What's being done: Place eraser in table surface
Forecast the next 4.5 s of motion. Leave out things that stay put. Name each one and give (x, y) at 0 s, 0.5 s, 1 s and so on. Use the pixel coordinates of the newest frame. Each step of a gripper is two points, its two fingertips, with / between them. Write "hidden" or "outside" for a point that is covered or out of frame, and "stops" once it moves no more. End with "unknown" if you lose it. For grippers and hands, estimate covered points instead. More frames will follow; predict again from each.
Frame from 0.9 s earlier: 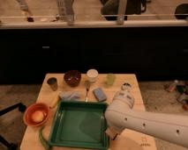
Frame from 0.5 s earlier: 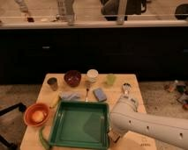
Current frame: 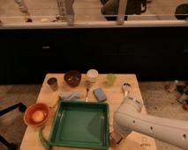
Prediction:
rectangular eraser: (116, 137) (119, 137) (121, 138) (123, 139) (124, 140) (123, 139) (123, 140) stops
robot's right gripper: (120, 133)/(117, 130) (123, 134)/(120, 131) (125, 134)/(122, 131) (128, 137)/(125, 134) (128, 138)/(125, 135) (127, 137)/(124, 133) (127, 138)/(123, 134) (127, 140)/(124, 137) (131, 144)/(120, 133) (135, 147)/(117, 129)

